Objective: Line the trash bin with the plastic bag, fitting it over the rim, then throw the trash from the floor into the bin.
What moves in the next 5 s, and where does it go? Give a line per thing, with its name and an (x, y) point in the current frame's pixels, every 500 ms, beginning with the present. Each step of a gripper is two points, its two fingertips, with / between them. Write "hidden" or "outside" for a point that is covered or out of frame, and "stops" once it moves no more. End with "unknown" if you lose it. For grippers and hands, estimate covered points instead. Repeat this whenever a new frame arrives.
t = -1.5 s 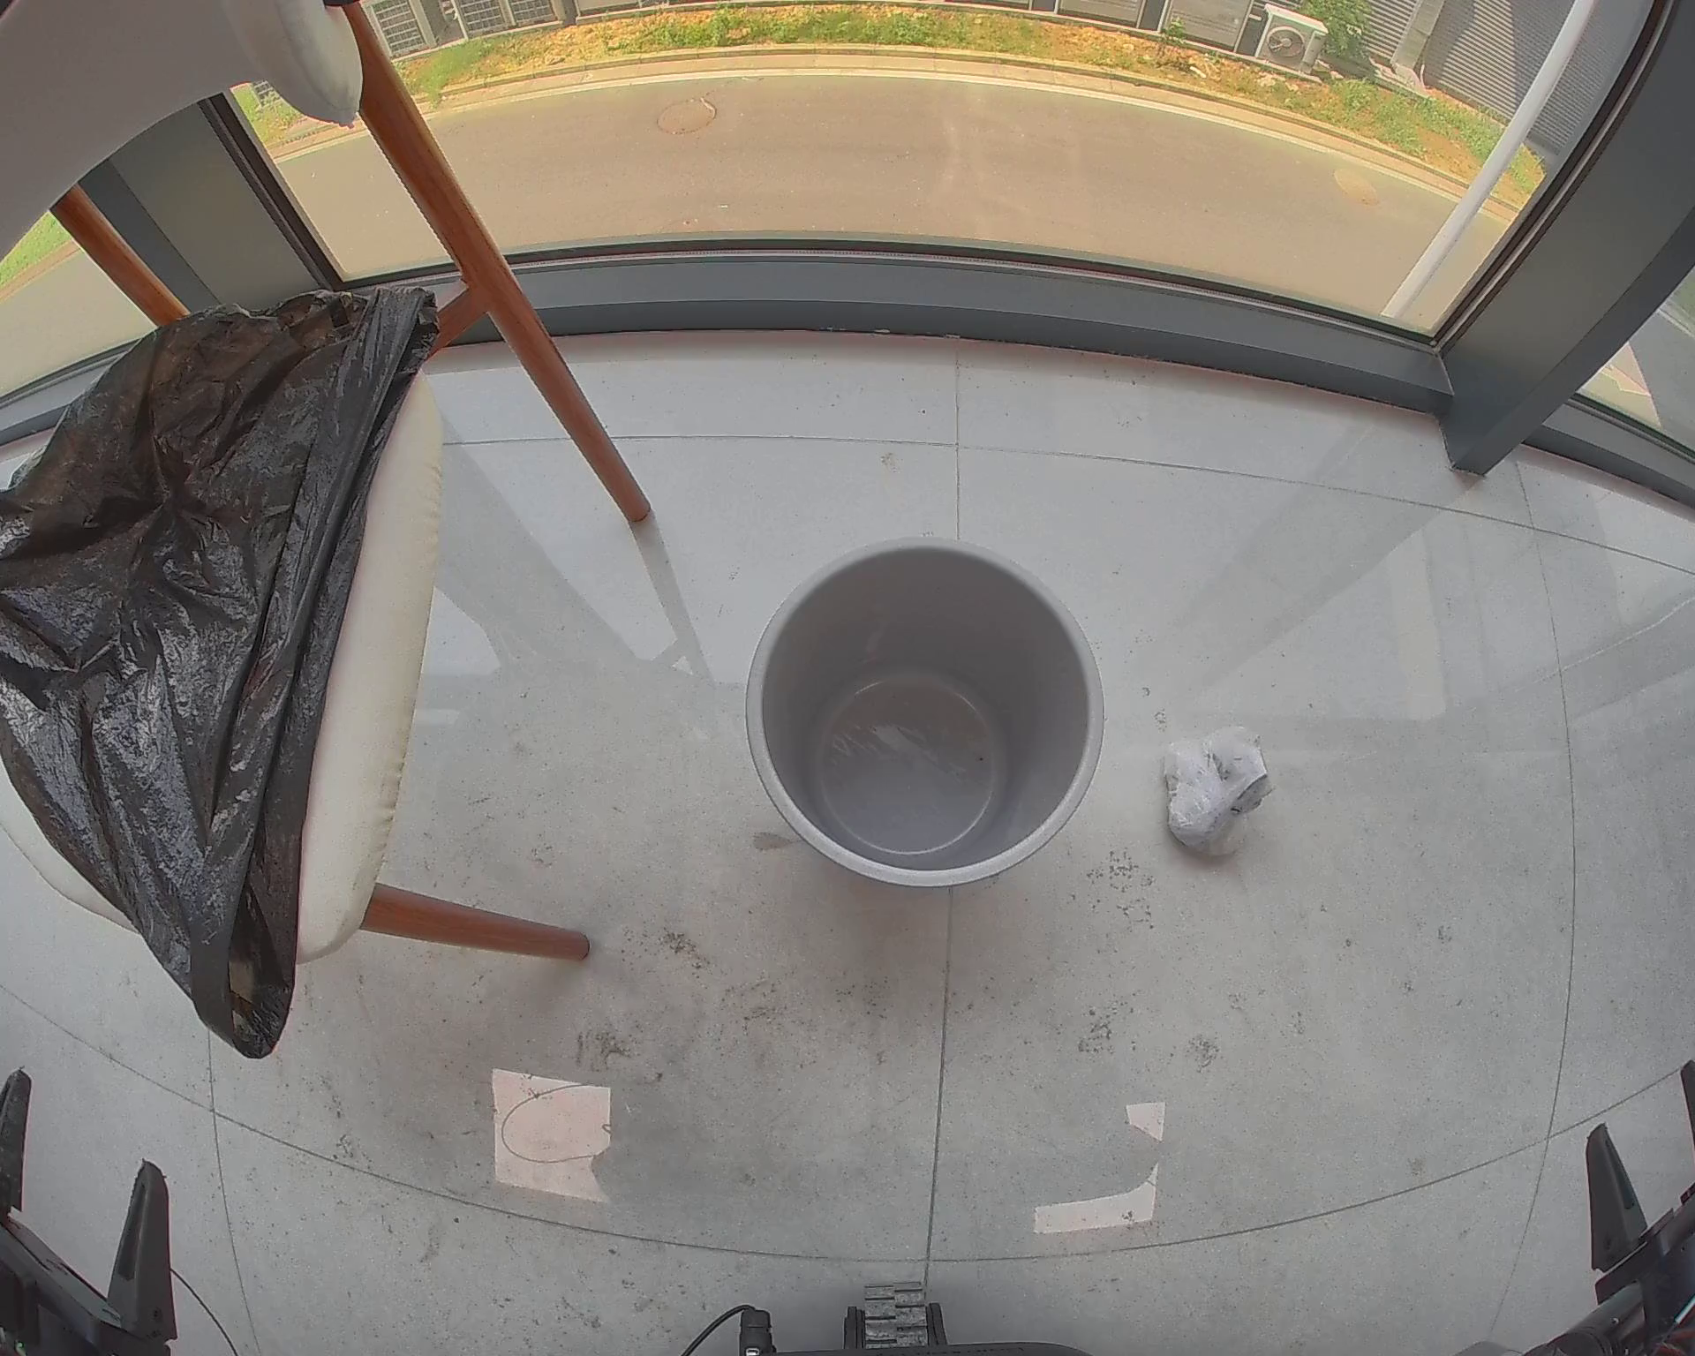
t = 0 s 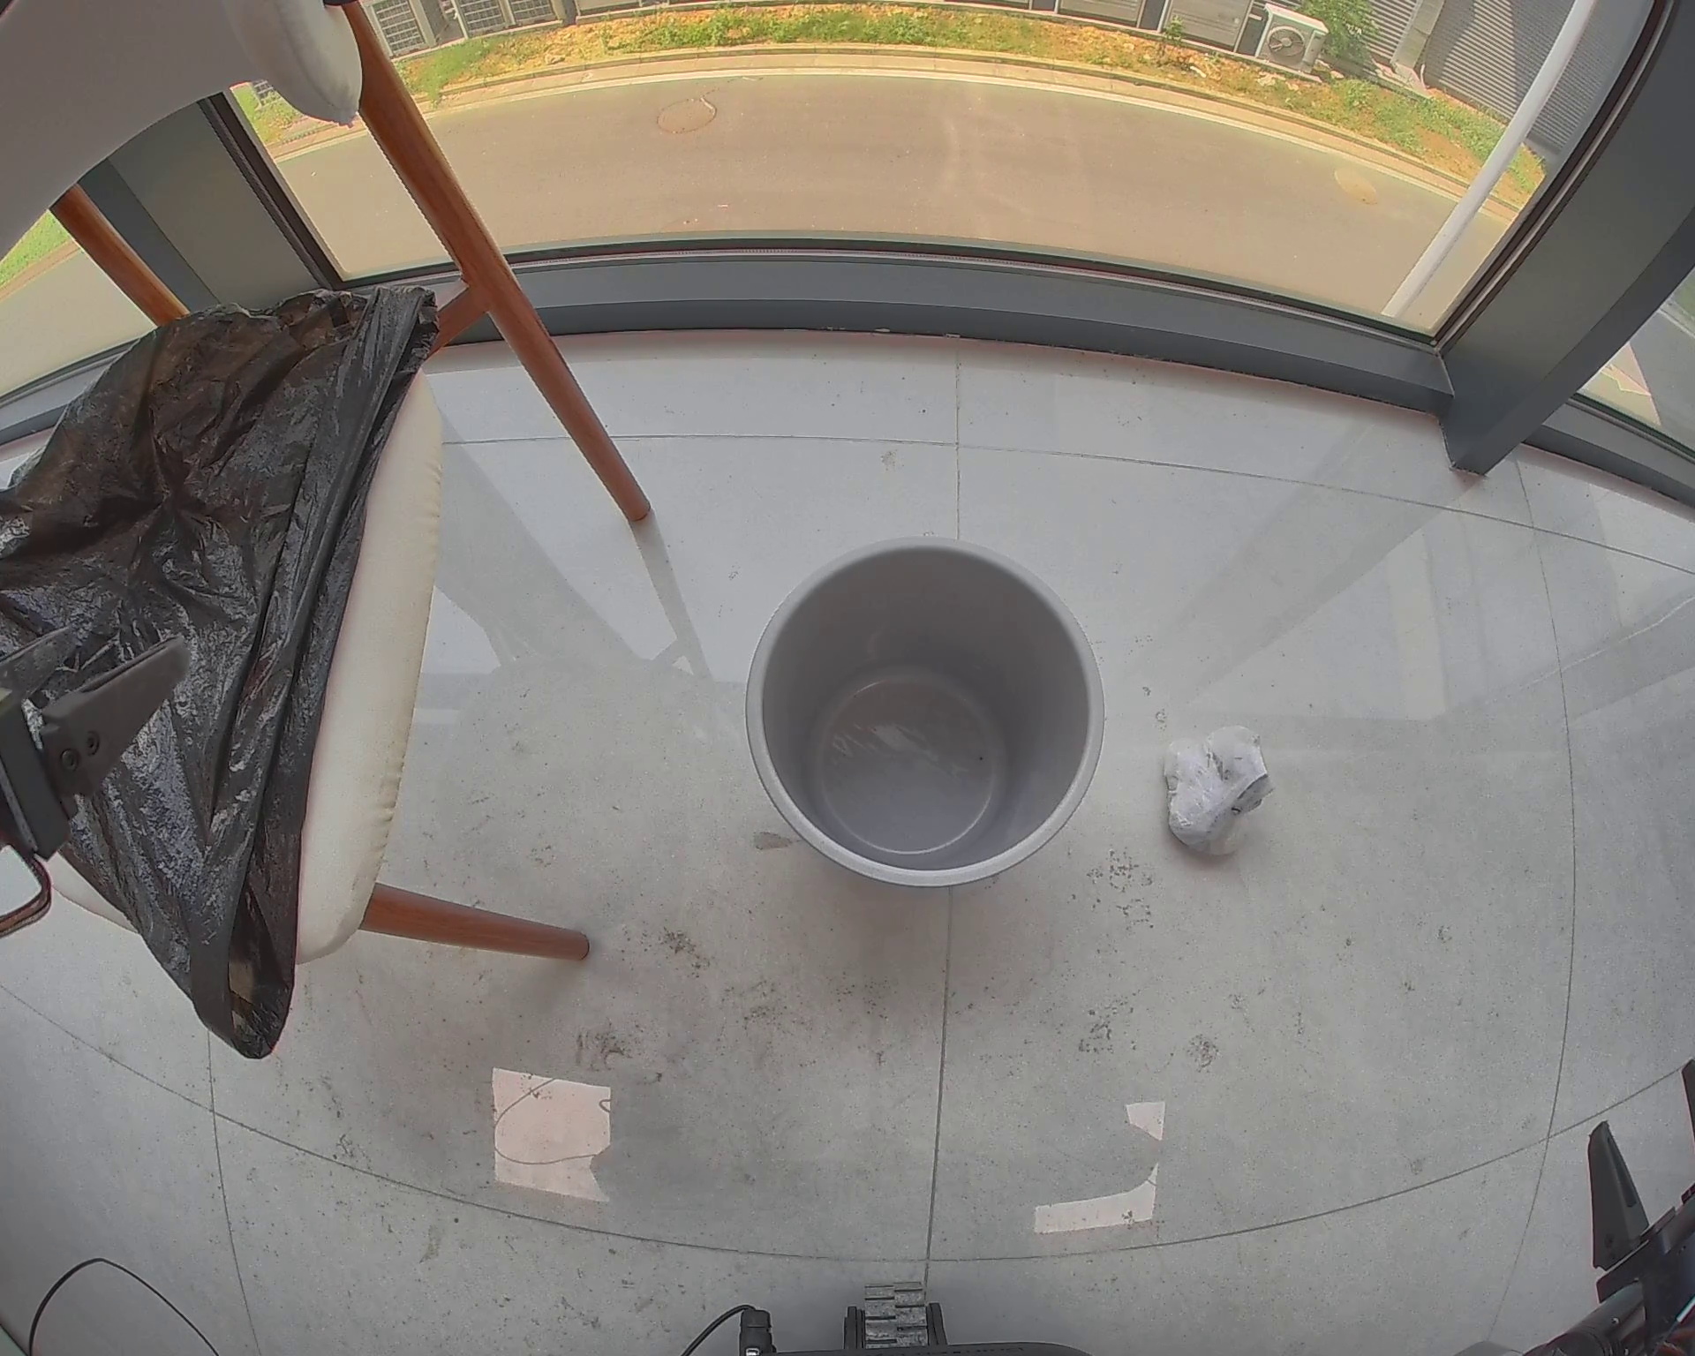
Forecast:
black plastic bag: (199, 604) (199, 604) (199, 604) (199, 604) (205, 589) (212, 574) (219, 563) (231, 568) (269, 539) (314, 499) (403, 471)
robot's left gripper: (74, 641)/(180, 651) (175, 546)/(291, 543) (273, 535)/(391, 551) (324, 550)/(340, 552) (301, 581)/(310, 582) (280, 541)/(285, 539) (271, 545)/(271, 540) (242, 594)/(235, 587) (208, 727)/(194, 723) (284, 629)/(273, 625) (466, 381)/(462, 372)

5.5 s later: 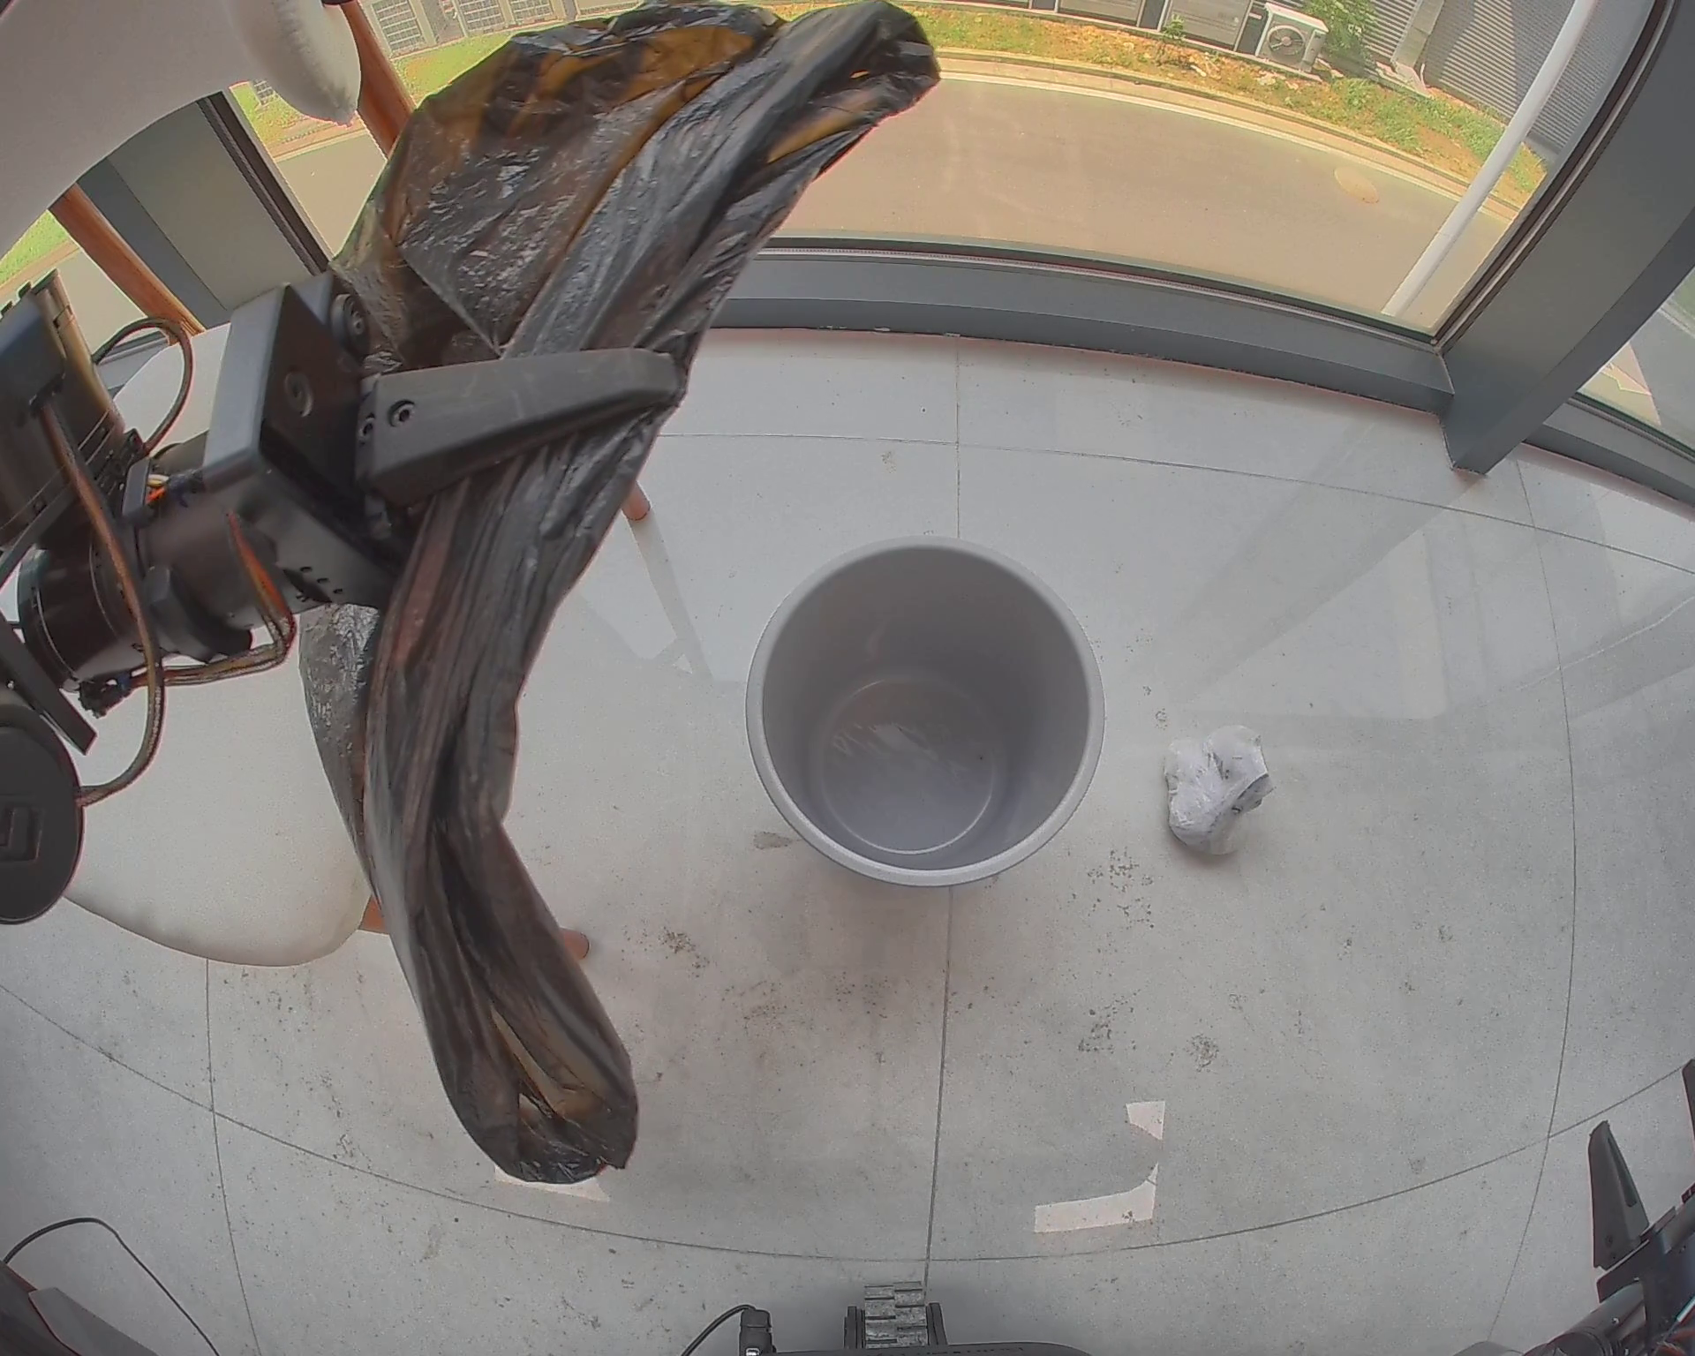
black plastic bag: (551, 490) (768, 569) (869, 675) (854, 657) (840, 638) (842, 667) (858, 710) (882, 683) (883, 714) (897, 777) (945, 837)
white chair with wooden legs: (225, 517) (225, 517) (225, 517) (225, 517) (225, 517) (225, 517) (225, 517) (225, 517) (219, 556) (206, 633) (202, 654)
robot's left gripper: (665, 381)/(660, 368) (870, 356)/(865, 341) (887, 528)/(885, 519) (850, 524)/(847, 516) (829, 535)/(828, 530) (919, 599)/(924, 594) (954, 651)/(963, 649) (996, 653)/(1005, 654) (996, 680)/(1005, 682) (1016, 778)/(1025, 781) (992, 927)/(999, 935)
robot's right gripper: (1601, 1126)/(1686, 1072) (1601, 1126)/(1686, 1072) (1601, 1126)/(1686, 1072) (1601, 1126)/(1686, 1072) (1601, 1126)/(1686, 1072) (1601, 1126)/(1686, 1072) (1599, 1128)/(1685, 1073) (1661, 994)/outside (1497, 811)/(1536, 817) (1382, 825)/(1451, 834) (1247, 850)/(1344, 851)

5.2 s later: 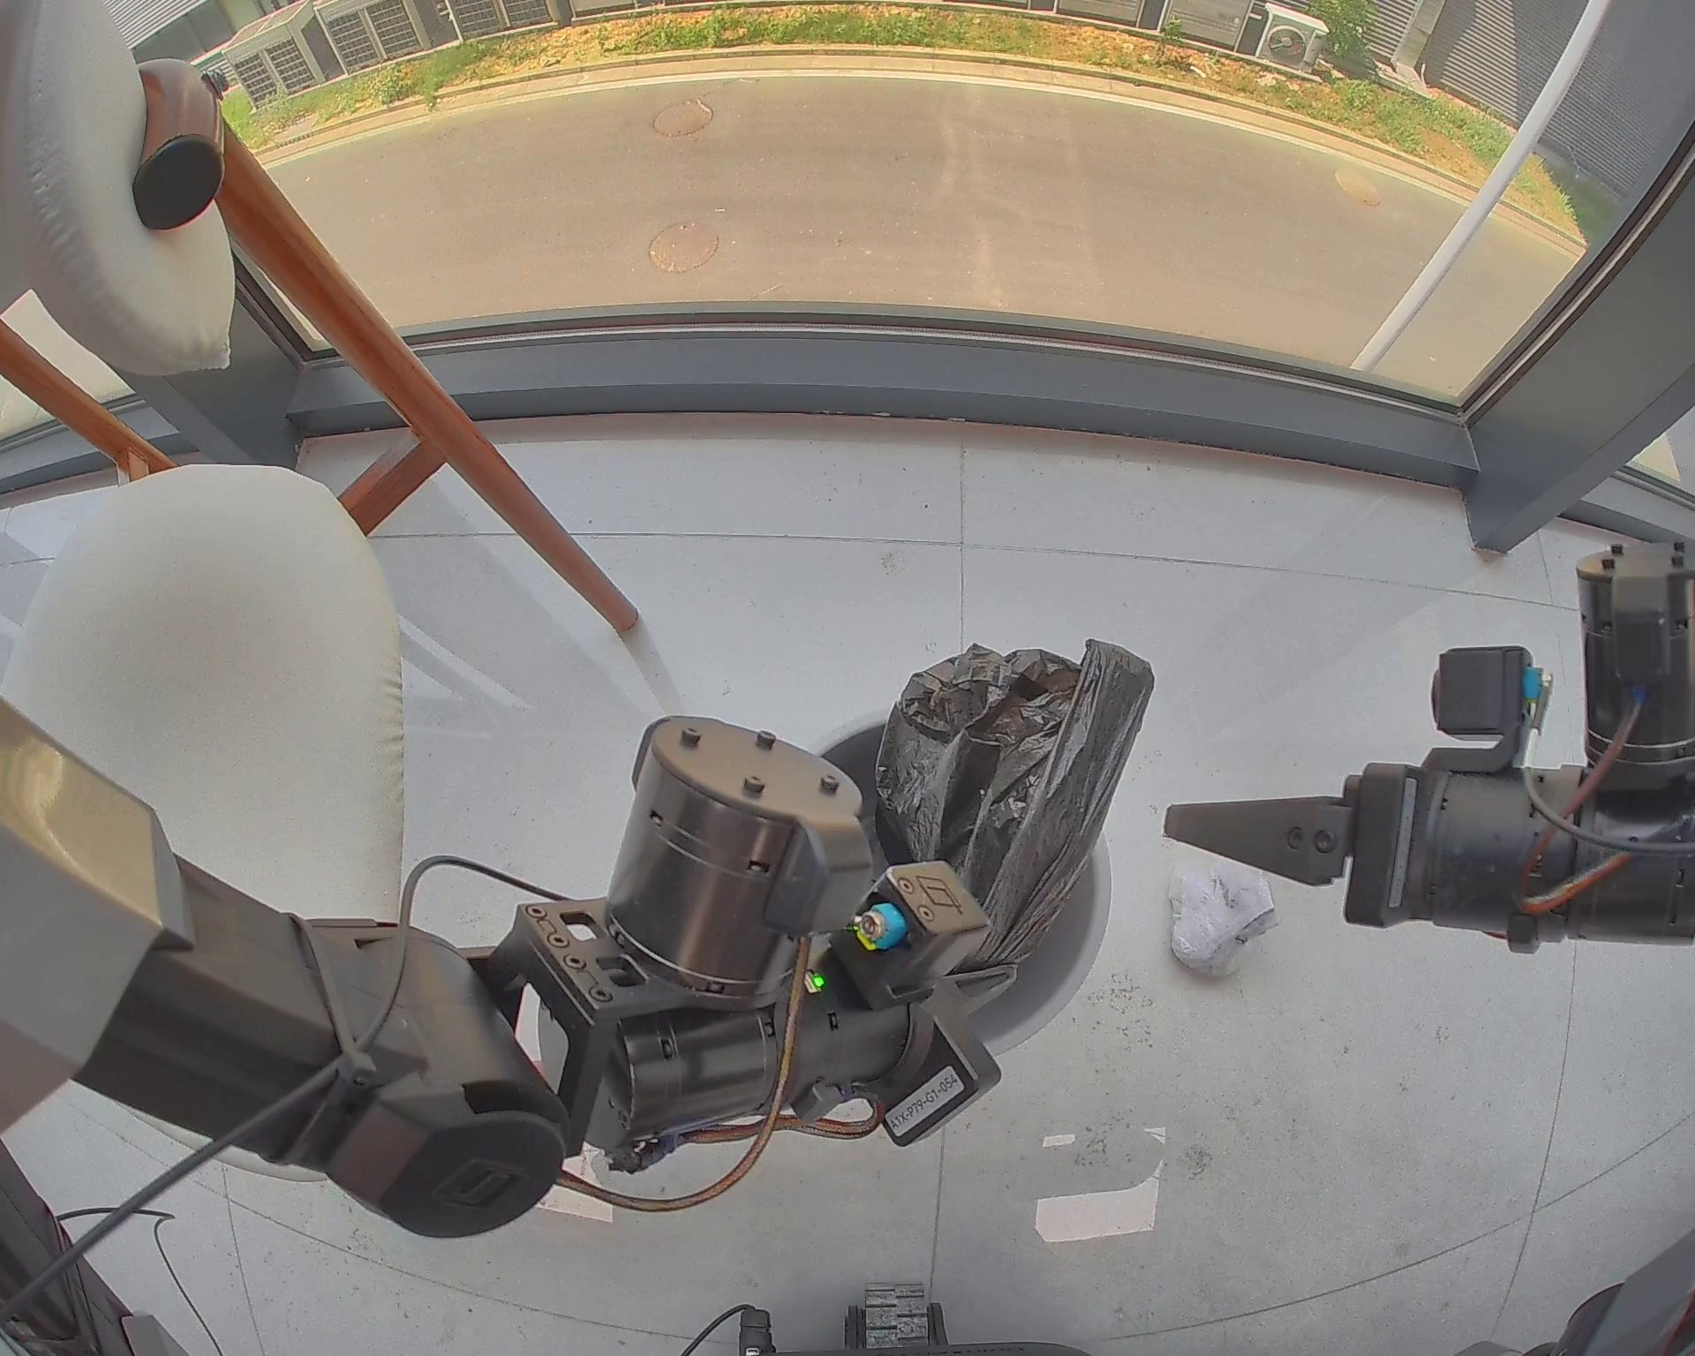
black plastic bag: (967, 861) (953, 861) (958, 866) (996, 895) (999, 917) (979, 911) (976, 906) (968, 906) (955, 907) (944, 908) (937, 916)
robot's left gripper: (998, 965)/(1004, 974) (980, 978)/(987, 987) (993, 988)/(1000, 998) (1027, 1013)/(1035, 1020) (1039, 1041)/(1048, 1048) (1044, 1028)/(1054, 1033) (1053, 1029)/(1062, 1035) (1056, 1031)/(1066, 1037) (1058, 1025)/(1067, 1031) (1063, 1011)/(1073, 1017) (1026, 1015)/(1032, 1023)
robot's right gripper: (1174, 823)/(1285, 827) (1038, 814)/(1178, 813) (970, 774)/(1120, 778) (1044, 804)/(1182, 809) (1176, 700)/(1284, 735) (1231, 794)/(1327, 822) (1182, 748)/(1278, 778) (1091, 780)/(1195, 799) (1047, 797)/(1145, 839) (1026, 822)/(1122, 857) (1105, 782)/(1190, 828)

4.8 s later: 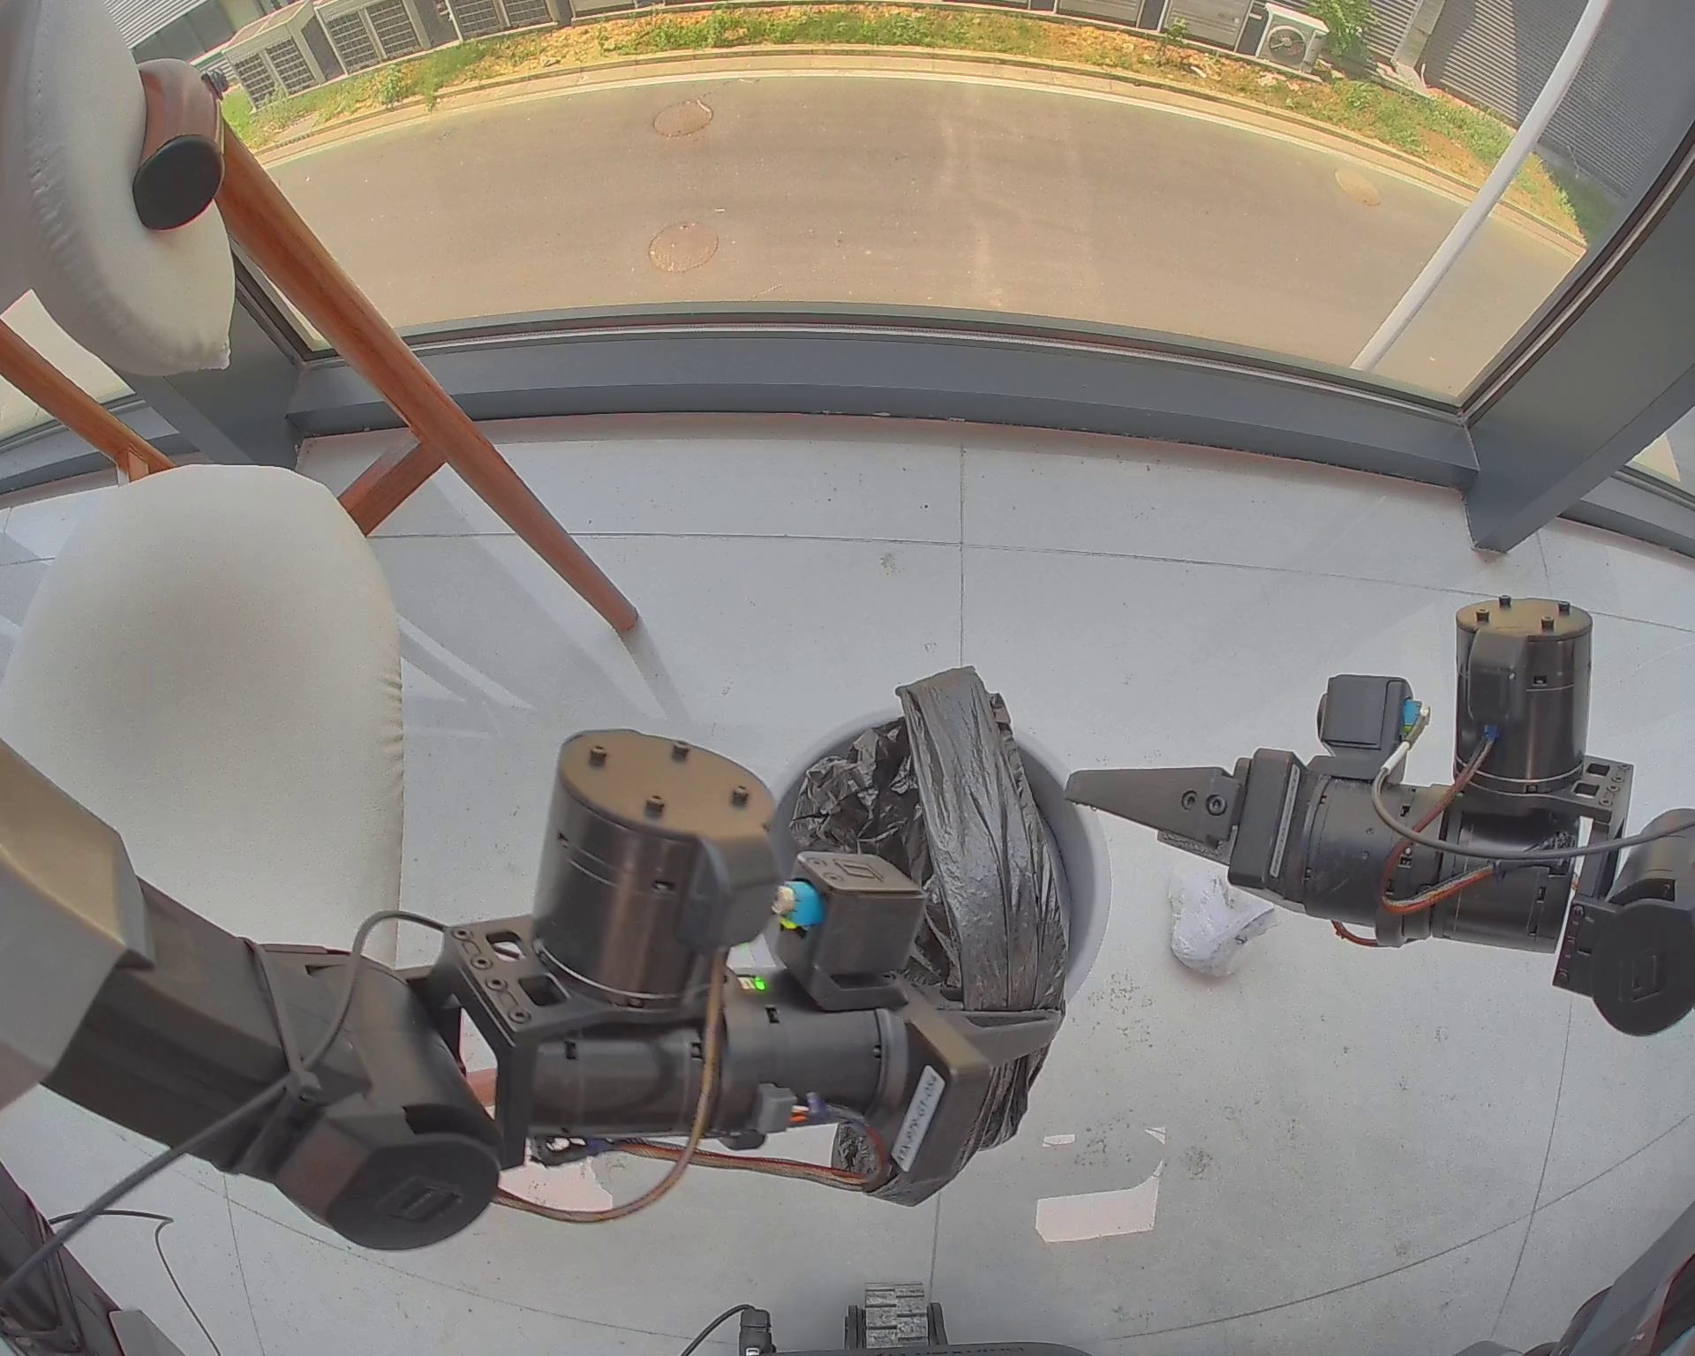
black plastic bag: (938, 908) (935, 927) (933, 946) (937, 962) (944, 976) (952, 990) (961, 964) (965, 923) (975, 890) (998, 891) (1005, 899)
robot's left gripper: (1042, 1018)/(1050, 1024) (974, 1079)/(977, 1088) (961, 1131)/(963, 1140) (1001, 1161)/(1003, 1172) (1022, 1141)/(1024, 1152) (1032, 1156)/(1034, 1167) (1009, 1144)/(1011, 1154) (990, 1031)/(995, 1039) (1018, 918)/(1025, 923) (1089, 855)/(1098, 858) (1038, 795)/(1048, 796)
robot's right gripper: (1073, 790)/(1163, 834) (1117, 774)/(1199, 820) (1055, 814)/(1144, 837) (1012, 827)/(1107, 847) (985, 853)/(1084, 865) (968, 876)/(1049, 861) (1053, 846)/(1057, 845) (1083, 760)/(1086, 759) (1119, 761)/(1123, 761) (1200, 789)/(1203, 787) (1190, 792)/(1193, 790)

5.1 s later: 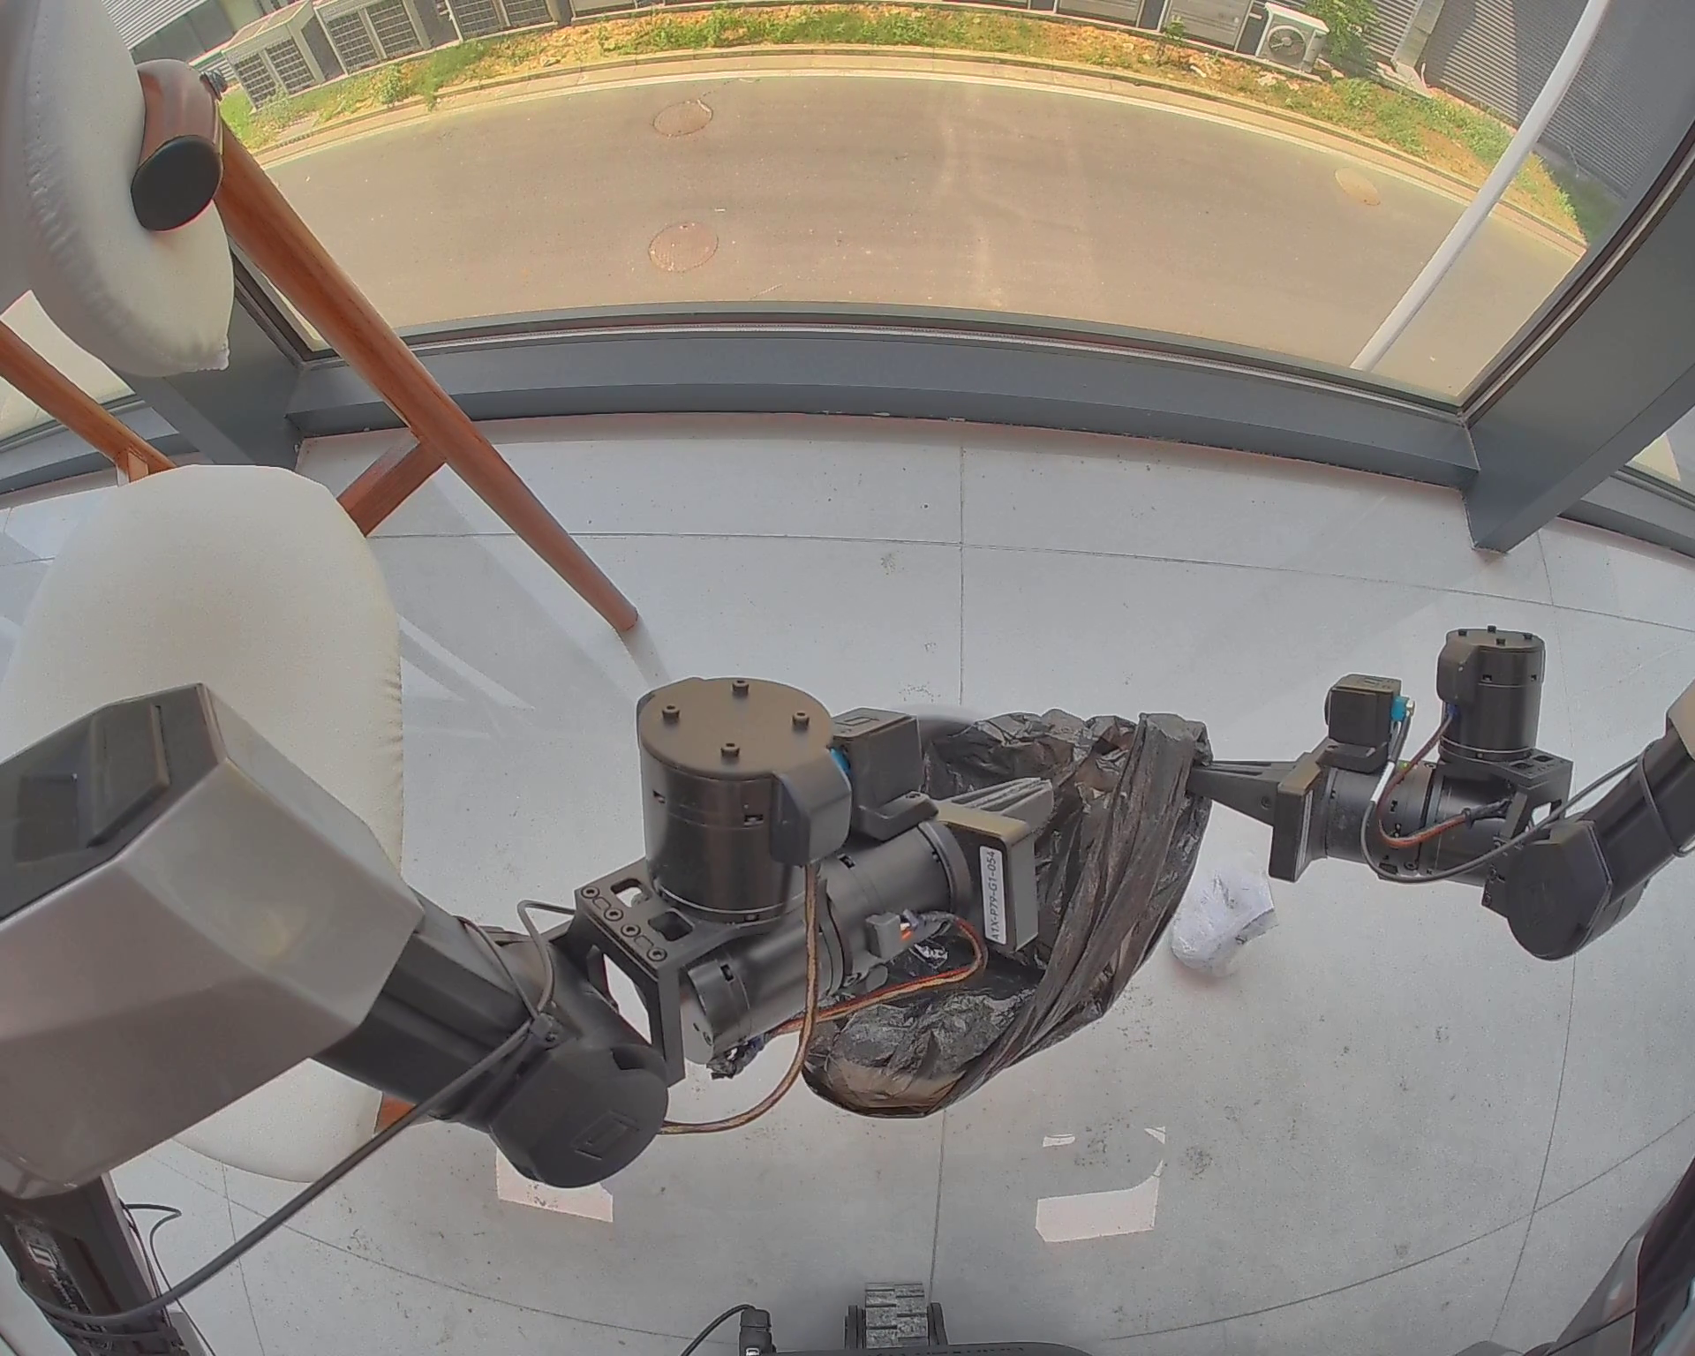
black plastic bag: (1006, 901) (993, 895) (988, 895) (991, 893) (991, 886) (991, 880) (974, 871) (952, 860) (931, 850) (900, 863) (911, 861)
robot's left gripper: (1035, 793)/(1044, 795) (1015, 941)/(1044, 952) (978, 926)/(1116, 989) (993, 959)/(1117, 1020) (1040, 974)/(1047, 977) (1056, 864)/(1064, 866) (1048, 808)/(1057, 810) (932, 763)/(940, 764) (779, 772)/(786, 773) (691, 793)/(699, 793) (638, 871)/(759, 898)
robot's right gripper: (1183, 779)/(1186, 777) (1165, 763)/(1168, 761) (1156, 771)/(1159, 769) (1156, 767)/(1159, 765) (1163, 762)/(1166, 761) (1158, 743)/(1161, 741) (1110, 701)/(1114, 698) (1117, 720)/(1185, 658) (1247, 709)/(1312, 652) (1274, 718)/(1339, 660) (1279, 744)/(1344, 684)

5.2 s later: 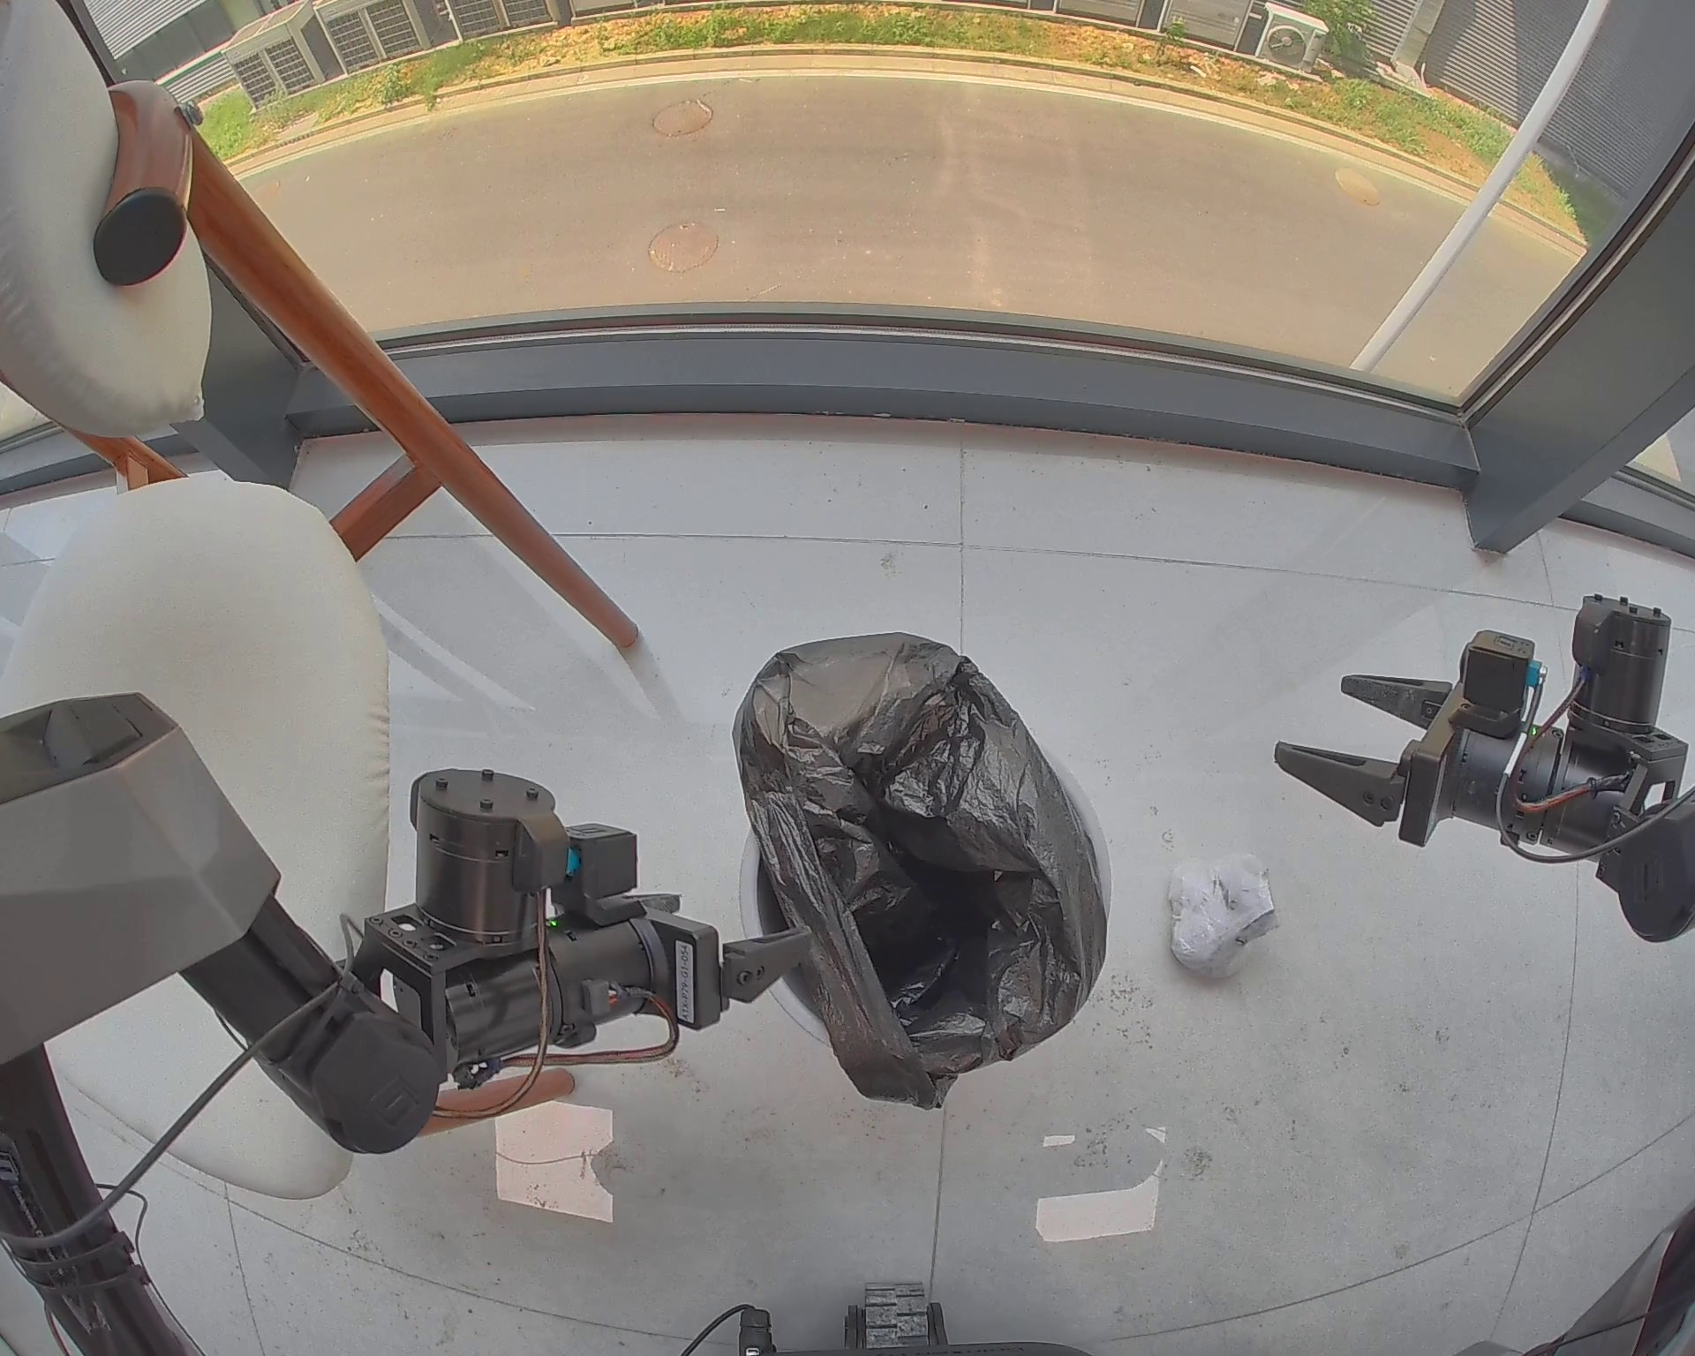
robot's left gripper: (676, 905)/(800, 937) (732, 927)/(863, 949) (778, 903)/(907, 917) (815, 905)/(919, 914) (857, 890)/(863, 890) (706, 908)/(712, 908) (642, 901)/(755, 913) (666, 777)/(795, 774) (693, 740)/(818, 729) (687, 717)/(812, 700) (725, 734)/(873, 728)
robot's right gripper: (1280, 752)/(1345, 692) (1277, 755)/(1342, 693) (1277, 754)/(1343, 692) (1278, 763)/(1344, 699) (1279, 771)/(1345, 707) (1278, 773)/(1344, 709) (1279, 783)/(1345, 719) (1278, 790)/(1345, 725) (1279, 790)/(1346, 726) (1284, 791)/(1353, 725) (1294, 816)/(1372, 771)

